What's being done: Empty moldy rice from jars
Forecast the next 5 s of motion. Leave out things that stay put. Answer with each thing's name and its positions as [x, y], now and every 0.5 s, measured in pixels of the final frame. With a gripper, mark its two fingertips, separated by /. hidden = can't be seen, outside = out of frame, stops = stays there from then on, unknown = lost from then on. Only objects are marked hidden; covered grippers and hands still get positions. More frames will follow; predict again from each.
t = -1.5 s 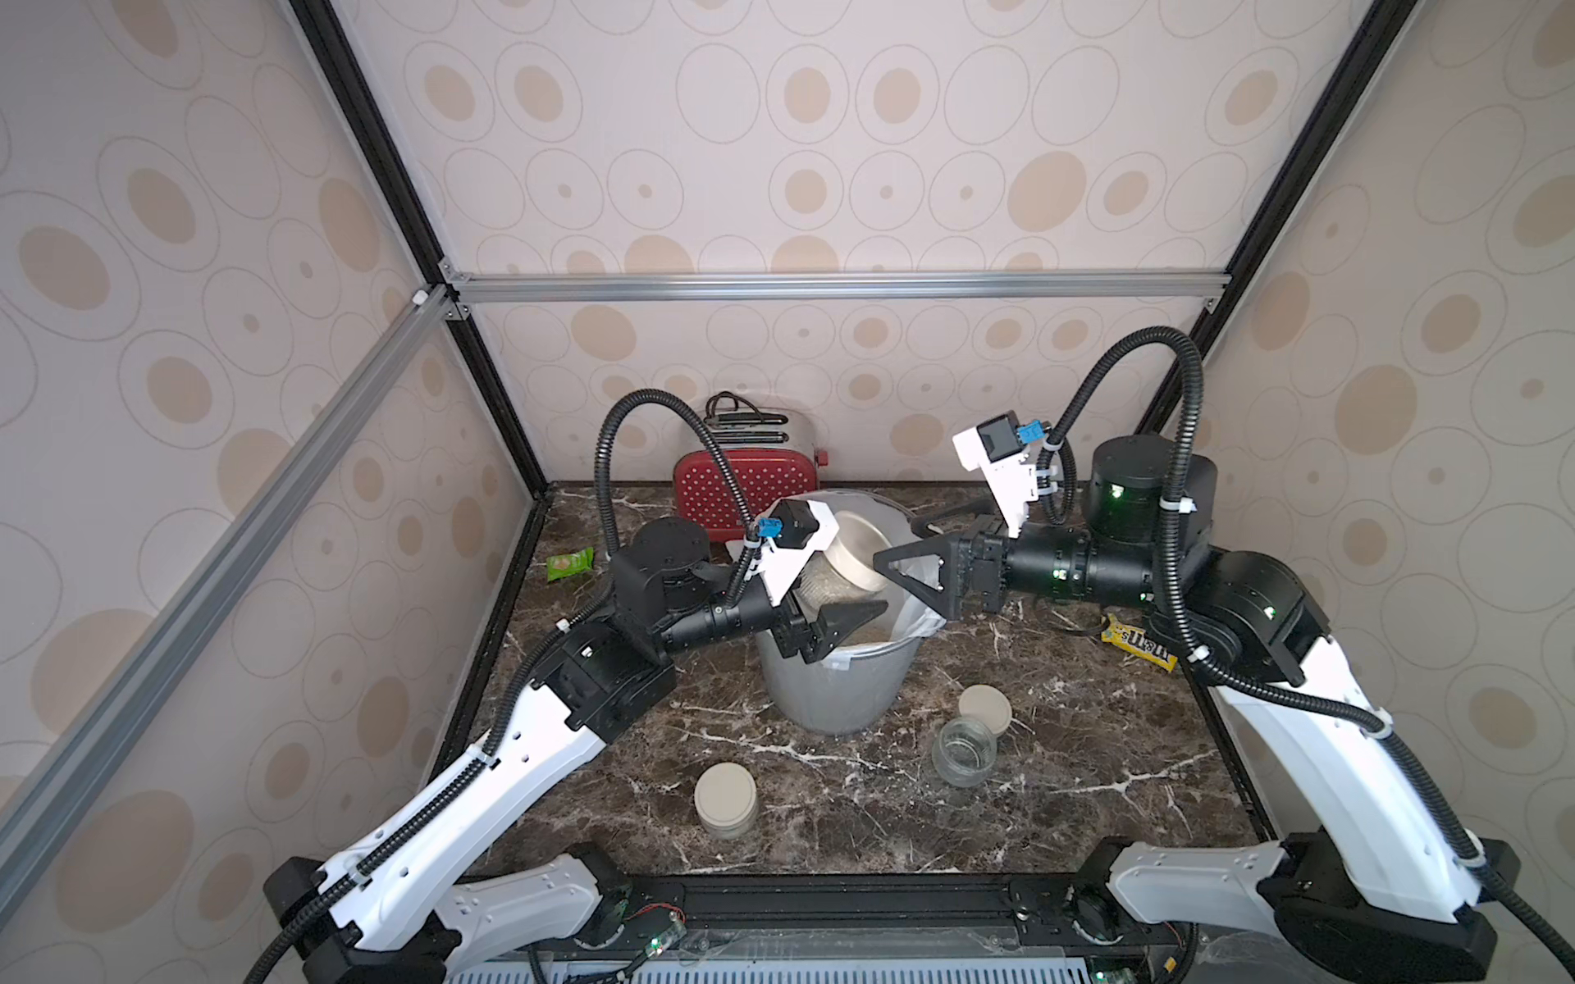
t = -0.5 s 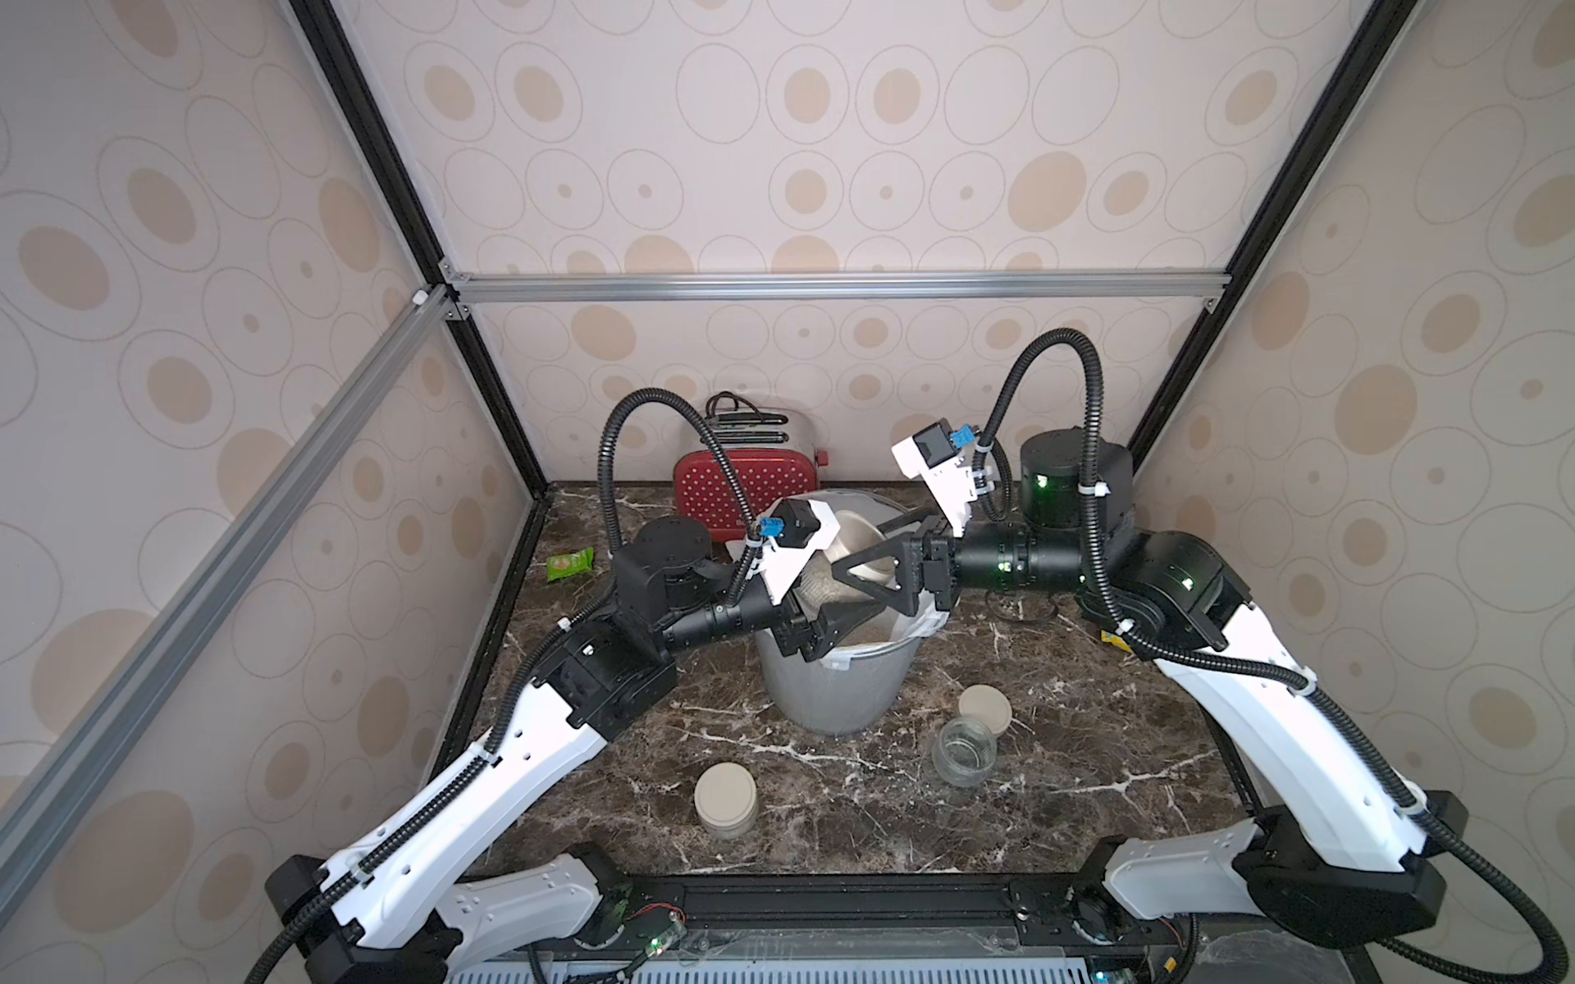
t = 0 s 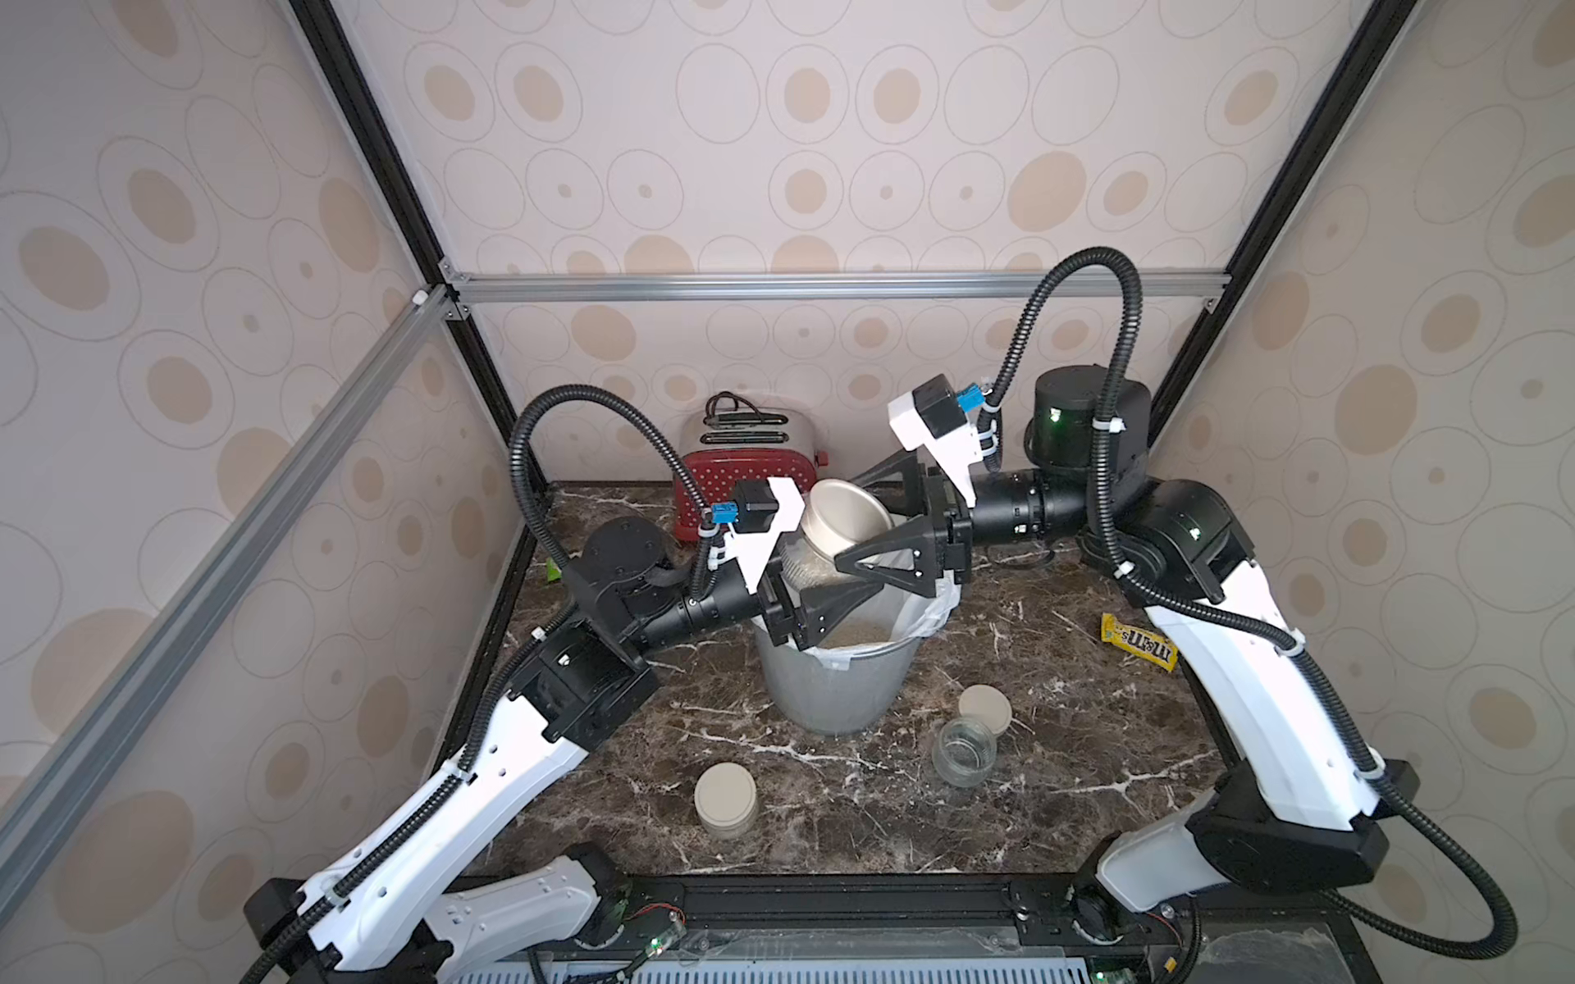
clear glass jar: [824, 541] [833, 543] [841, 545] [835, 553] [804, 568] [792, 572] stops
cream round jar lid: [847, 517] [856, 513] [866, 510] [890, 517] [928, 570] [898, 658] [858, 731] [843, 772] [845, 795] stops
robot's left gripper: [850, 518]/[883, 584] [856, 521]/[886, 590] [860, 527]/[889, 594] [859, 538]/[888, 602] [814, 537]/[849, 608] [807, 539]/[844, 608] [800, 535]/[839, 604] stops
robot's right gripper: [830, 561]/[829, 502] [847, 565]/[833, 501] [861, 557]/[841, 491] [877, 558]/[865, 488] [916, 605]/[925, 539] [877, 692]/[892, 639] [843, 759]/[860, 702] [821, 820]/[842, 764] [831, 829]/[859, 781] stops

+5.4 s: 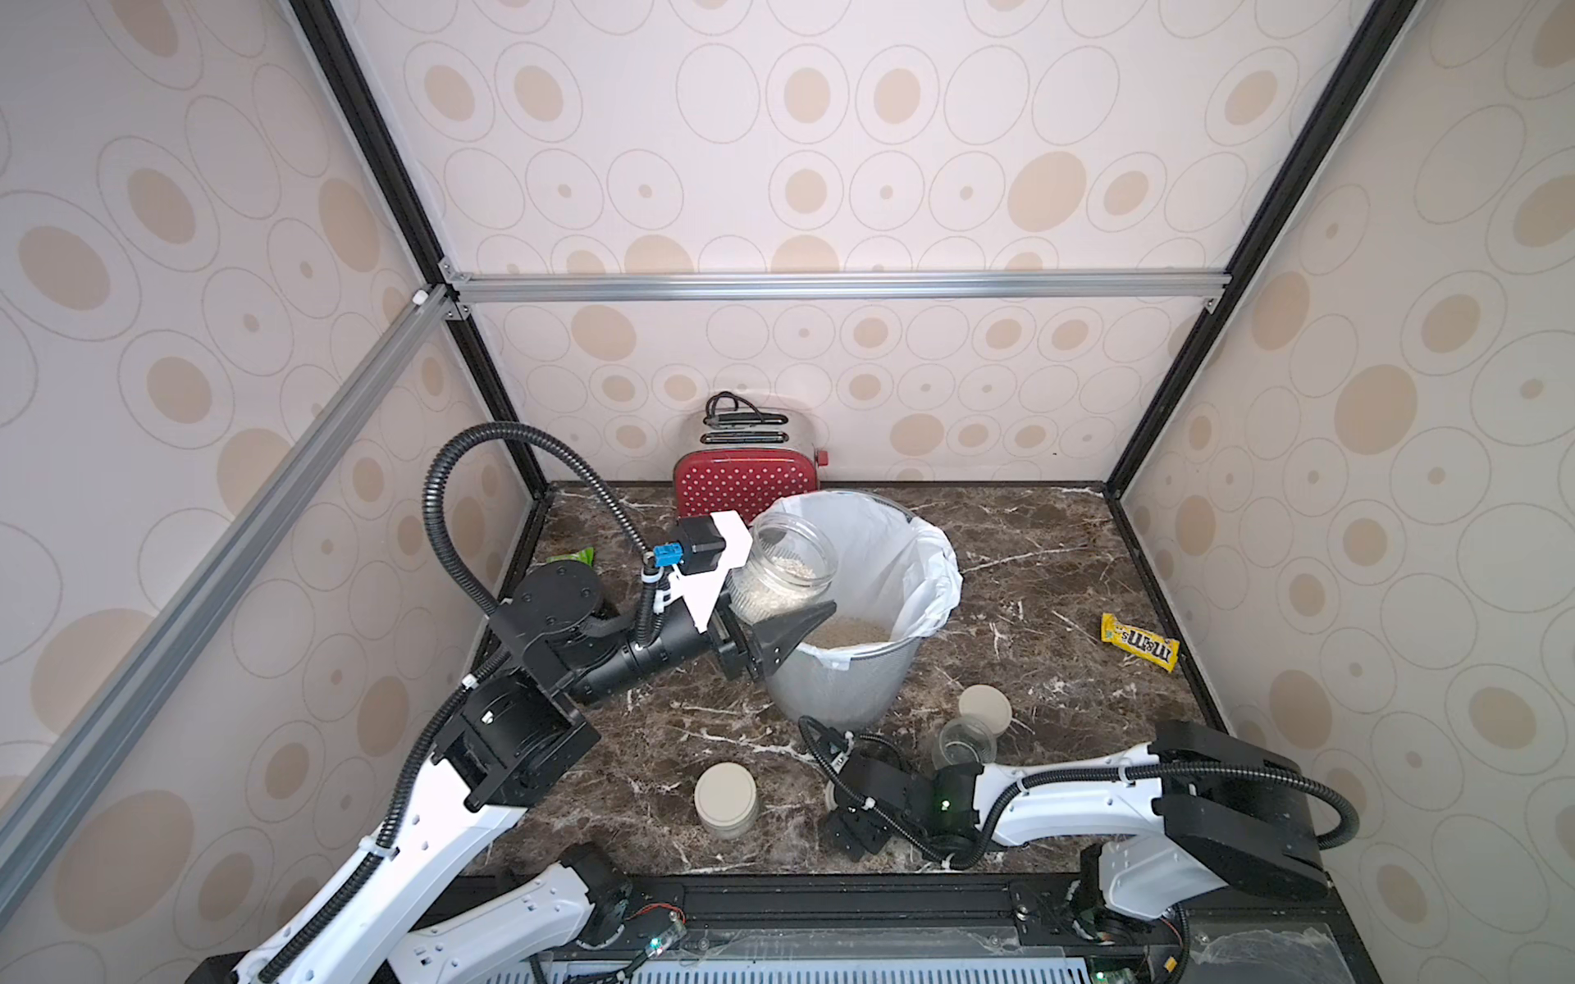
clear glass jar: [783, 568] [783, 568] [797, 558] [792, 528] [801, 518] [808, 524] [814, 524] [818, 522] [827, 522] stops
robot's left gripper: [791, 536]/[832, 604] [792, 537]/[833, 605] [804, 531]/[845, 597] [783, 502]/[824, 553] [802, 496]/[836, 548] [810, 501]/[840, 556] [816, 500]/[844, 555] [821, 508]/[846, 562] [792, 497]/[831, 562] [769, 514]/[812, 581] [686, 489]/[743, 474]
robot's right gripper: [828, 823]/[870, 775] [832, 822]/[874, 767] [845, 842]/[888, 775] [898, 745]/[947, 670] [868, 545]/[917, 489] [828, 508]/[836, 475] [815, 536]/[818, 516] [808, 536]/[809, 530] [809, 539]/[810, 536] [822, 518]/[824, 516] [838, 531]/[840, 529]

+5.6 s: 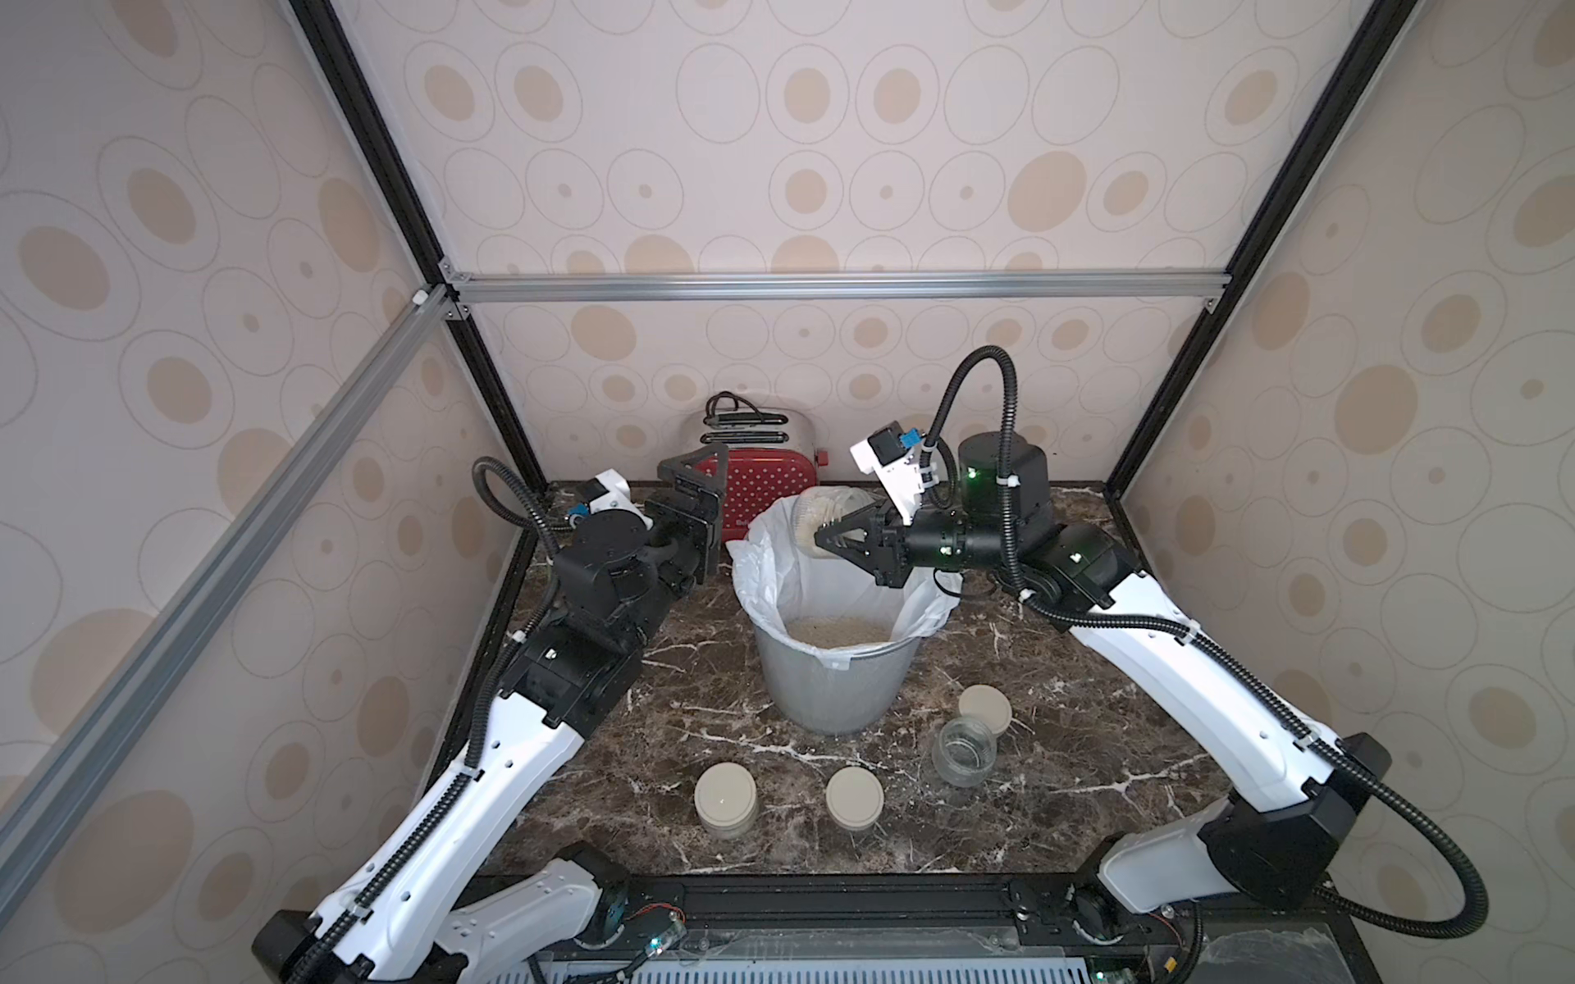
clear glass jar: [834, 522] [828, 501] [829, 497] [834, 497] [829, 497] [809, 497] [809, 488] stops
robot's left gripper: [720, 508]/[723, 449] [792, 512]/[790, 450] [820, 513]/[815, 451] [837, 503]/[830, 452] [830, 497]/[824, 448] [803, 495]/[815, 452] [799, 482]/[820, 442] [795, 462]/[822, 424] [794, 457]/[824, 421] [790, 471]/[828, 441] [787, 473]/[830, 451]
robot's right gripper: [816, 535]/[818, 532] [810, 514]/[812, 512] [806, 510]/[808, 508] [813, 513]/[815, 511] [815, 520]/[835, 500] [914, 562]/[949, 533] [988, 657]/[1029, 644] [963, 681]/[1005, 674] [958, 688]/[1000, 681] [952, 693]/[992, 688] [947, 691]/[986, 686]

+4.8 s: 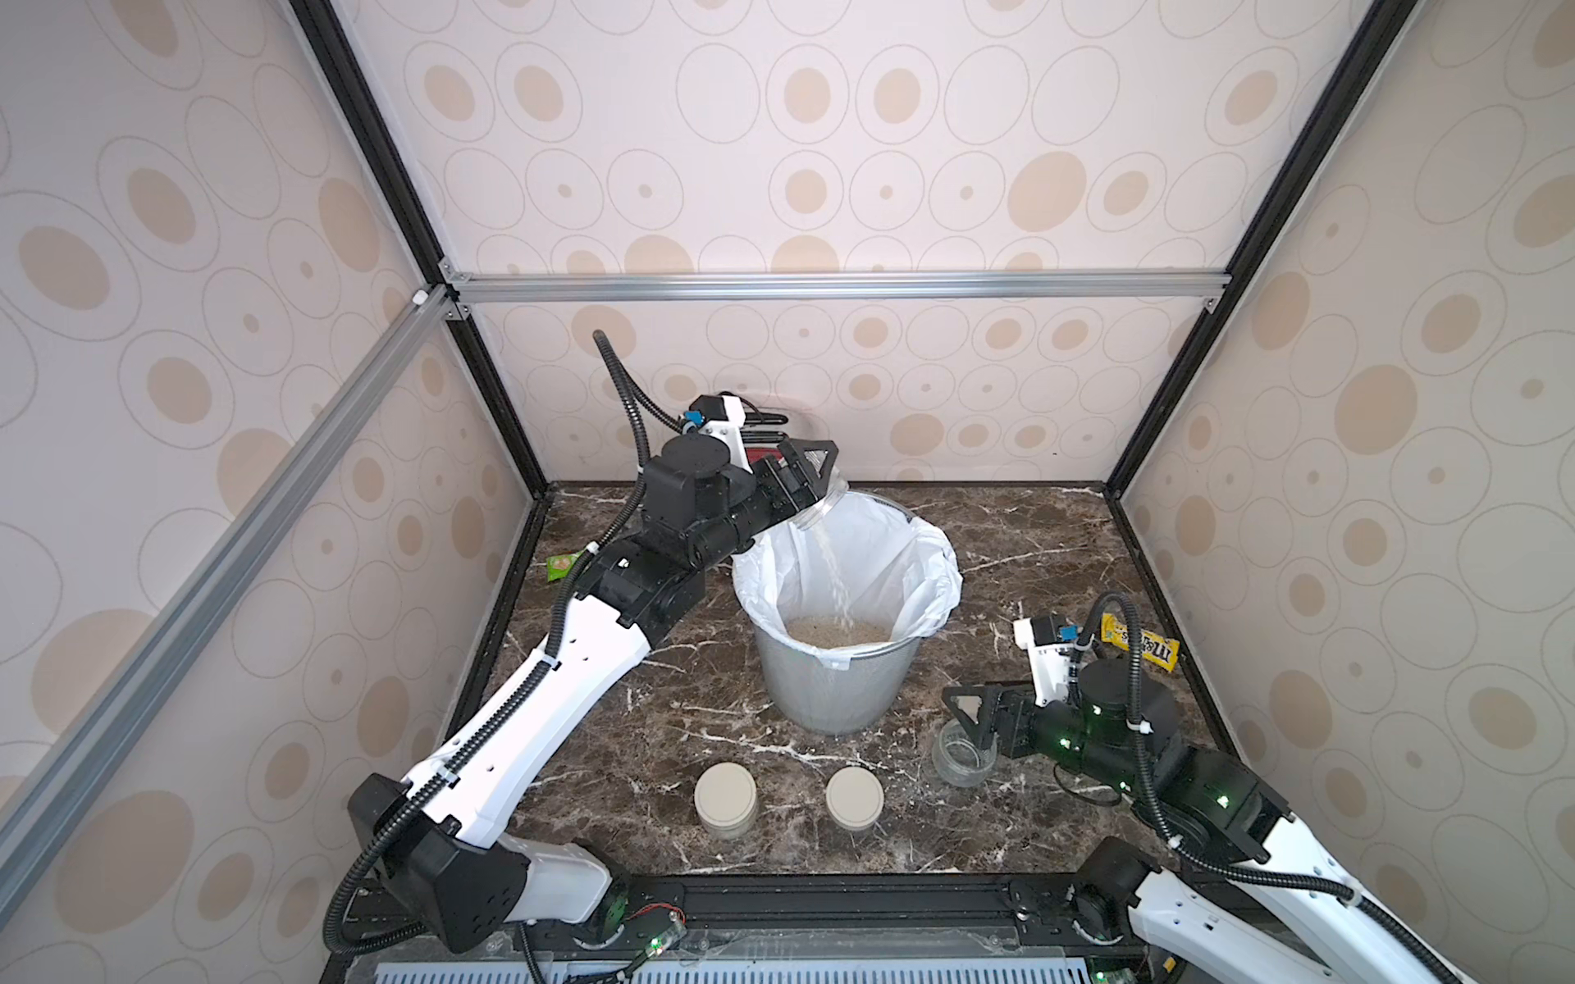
clear glass jar: [807, 477] [809, 484] [819, 494] [826, 505] [833, 512] [840, 524] stops
robot's left gripper: [789, 472]/[830, 447] [786, 473]/[831, 454] [804, 480]/[854, 474] [813, 484]/[867, 490] [815, 482]/[870, 496] [825, 484]/[882, 512] [822, 489]/[879, 523] [807, 486]/[865, 504] [808, 489]/[865, 507] stops

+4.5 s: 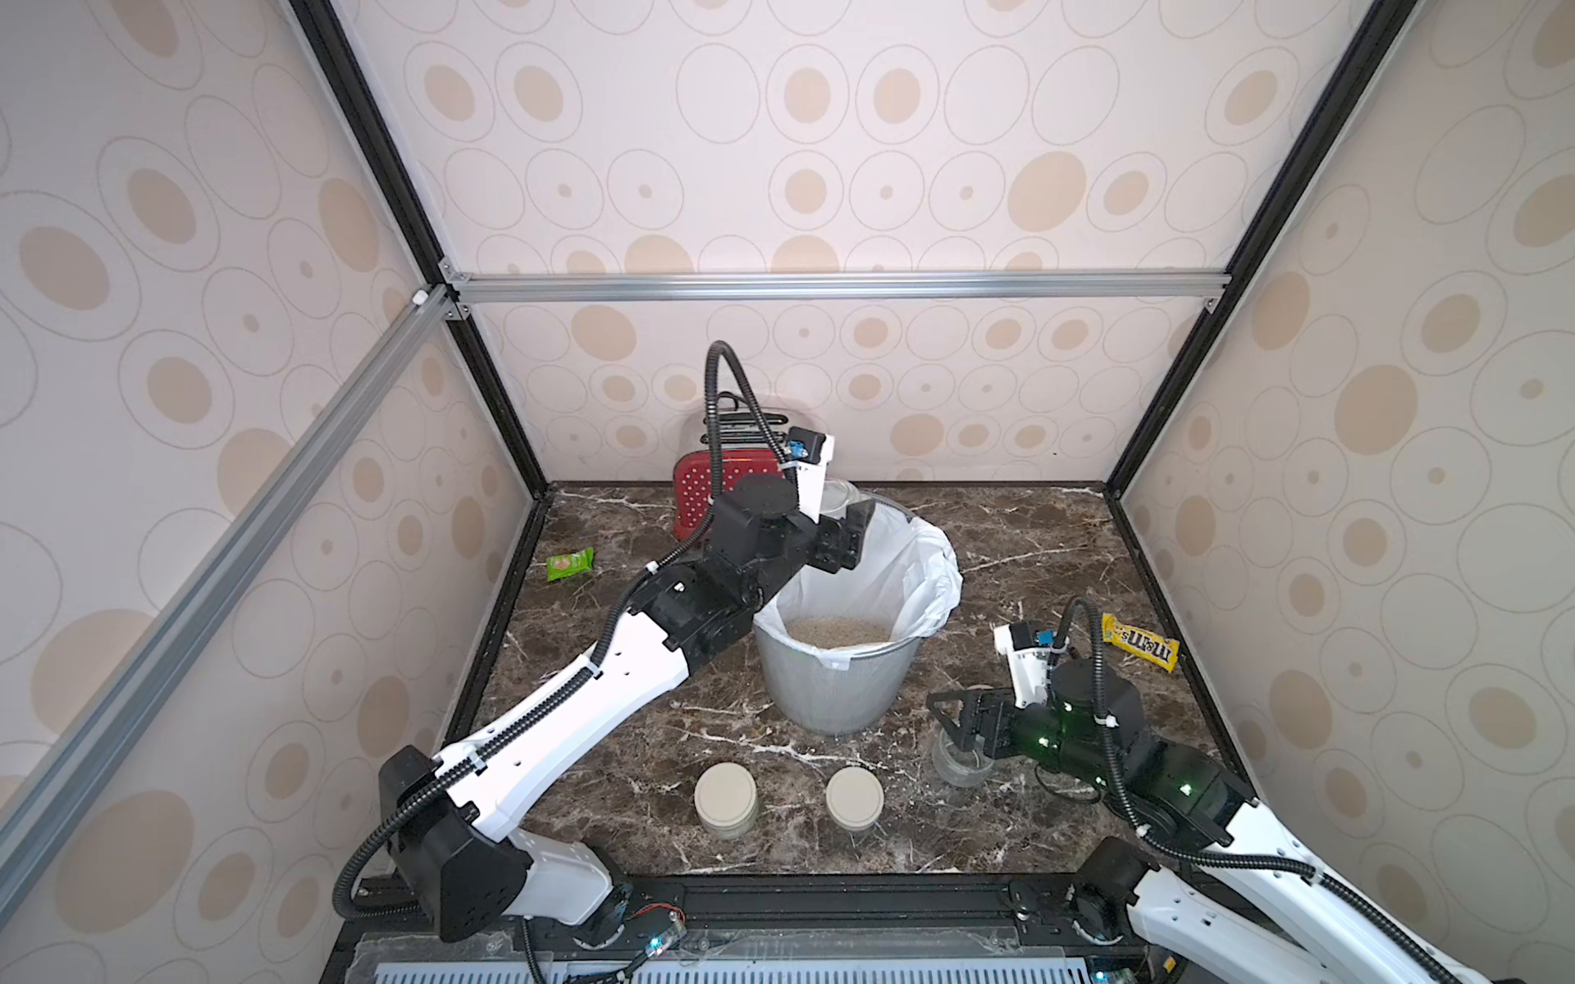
clear glass jar: [839, 519] [844, 524] [829, 517] [825, 509] [821, 502] [819, 483] [823, 468] [829, 467] [837, 469] [846, 475] [847, 479]
robot's left gripper: [813, 486]/[871, 504] [822, 493]/[877, 505] [808, 491]/[865, 503] [801, 486]/[853, 487] [804, 483]/[854, 481] [802, 468]/[841, 446] [816, 457]/[838, 426] [824, 459]/[844, 430] [836, 461]/[855, 433] [838, 459]/[855, 428] [811, 480]/[836, 443]
robot's right gripper: [932, 698]/[973, 695] [932, 698]/[972, 695] [932, 698]/[972, 695] [932, 698]/[973, 695] [936, 693]/[974, 687] [918, 601]/[938, 582] [834, 535]/[849, 518] [839, 494]/[847, 484] [833, 488]/[838, 480] stops

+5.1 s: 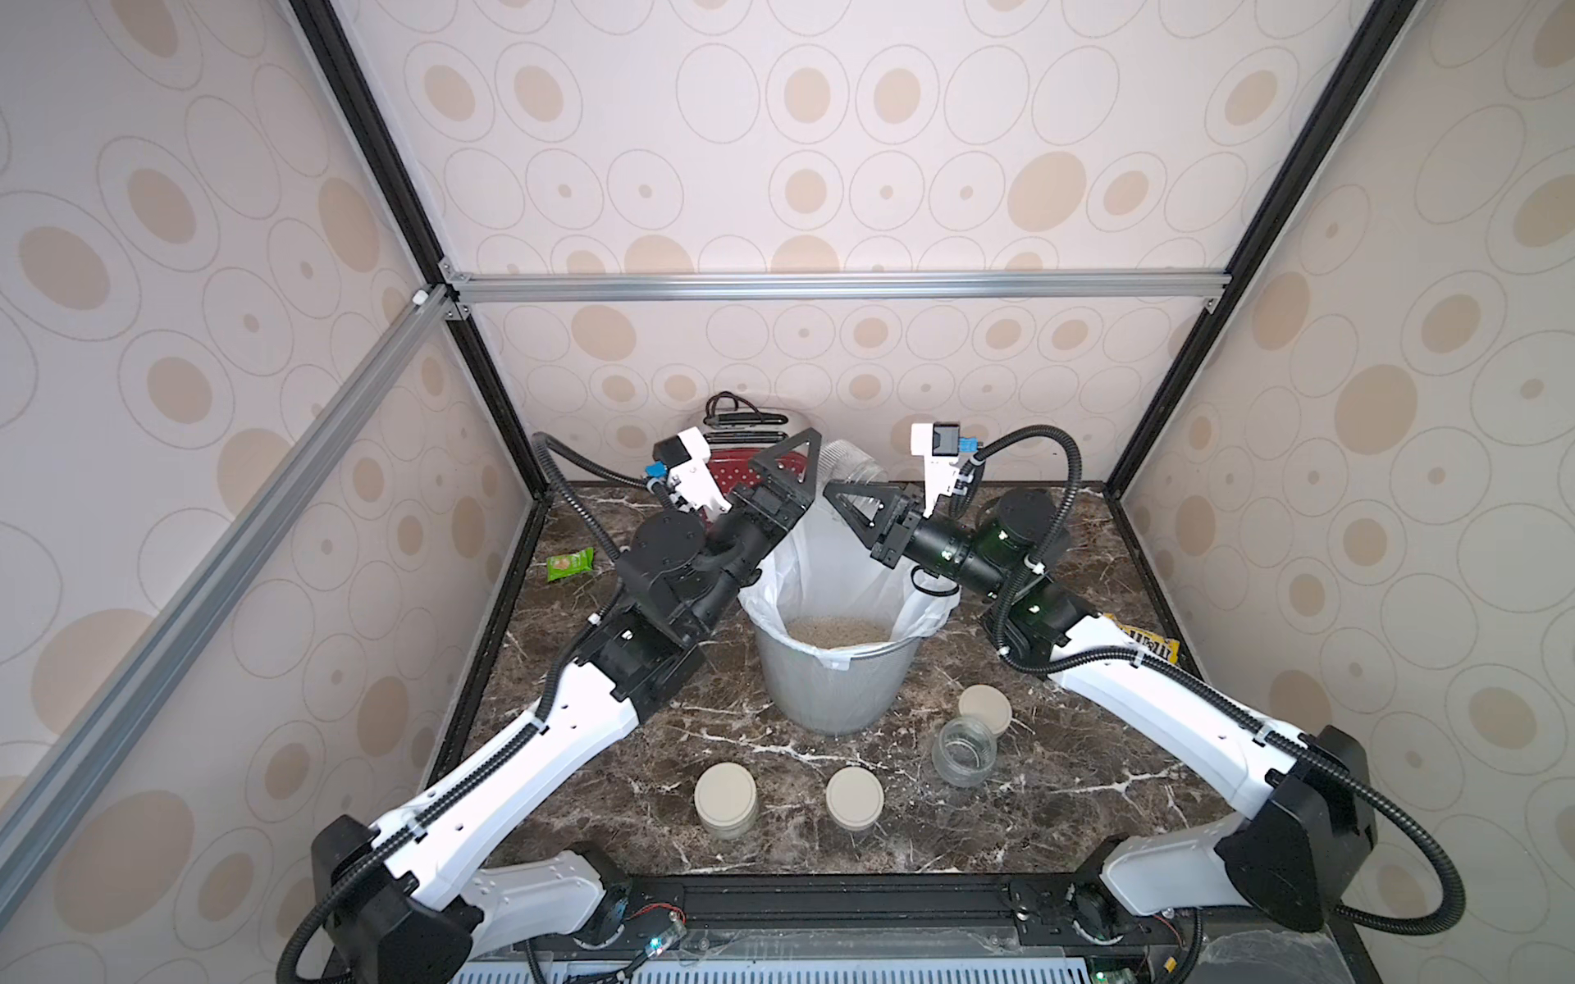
clear glass jar: [847, 480] [839, 487] [812, 573] [778, 701] [784, 785] [798, 815] [803, 826] stops
robot's left gripper: [791, 473]/[816, 436] [710, 496]/[751, 464] [635, 538]/[693, 511] [574, 567]/[639, 539] [546, 581]/[614, 550] stops
robot's right gripper: [828, 489]/[829, 488] [823, 497]/[825, 496] [804, 529]/[806, 527] [765, 732]/[766, 727] [763, 828]/[765, 823] [786, 855]/[788, 850] [792, 865]/[794, 860] [791, 866]/[793, 862] [792, 872]/[803, 847] [790, 859]/[803, 827] [727, 832]/[752, 773]

